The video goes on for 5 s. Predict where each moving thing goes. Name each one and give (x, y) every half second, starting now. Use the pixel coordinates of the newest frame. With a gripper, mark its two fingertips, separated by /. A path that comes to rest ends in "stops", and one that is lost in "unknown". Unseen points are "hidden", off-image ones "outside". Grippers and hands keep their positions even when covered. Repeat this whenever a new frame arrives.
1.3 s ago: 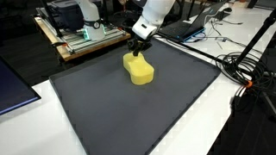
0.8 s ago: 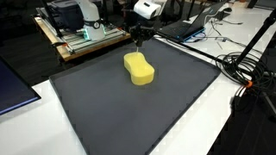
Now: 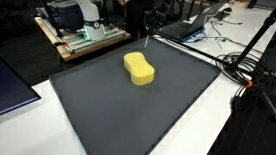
thin wooden stick: (147, 40) (151, 42) (154, 43) (156, 45) (154, 47) (152, 49) (149, 52) (144, 55) (142, 60) (140, 64) (137, 67)
gripper: (147, 35)/(149, 35) (151, 32)/(153, 33) (156, 35)/(157, 36) (160, 39)/(162, 41) (162, 44)/(163, 45) (158, 46)/(160, 47) (149, 47)/(151, 47) (143, 52)/(145, 52) (138, 57)/(142, 56) (139, 66)/(142, 65) (131, 75)/(135, 74)

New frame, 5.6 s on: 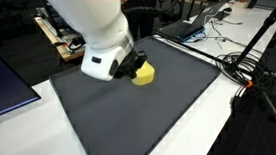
thin wooden stick: (133, 71) (126, 68) (119, 64) (114, 58) (114, 49) (115, 41) (119, 37) (120, 36) (129, 29) (138, 22) (145, 20)
gripper: (129, 76)/(133, 75) (122, 74)/(126, 73) (113, 67)/(116, 65) (108, 56)/(110, 55) (107, 47)/(109, 46) (108, 38)/(111, 37) (112, 34)/(115, 33) (114, 32)/(117, 31) (125, 23)/(127, 23) (137, 17)/(139, 17) (144, 14)/(146, 14)

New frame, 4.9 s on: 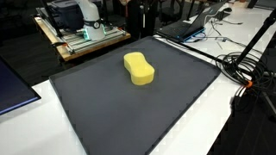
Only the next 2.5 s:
thin wooden stick: (144, 20) (149, 19) (157, 21) (168, 23) (173, 27) (173, 26)
gripper: (144, 14)/(146, 14) (149, 13)/(150, 14) (157, 14)/(159, 15) (169, 17)/(171, 18) (175, 21)/(177, 21) (174, 18)/(176, 18)

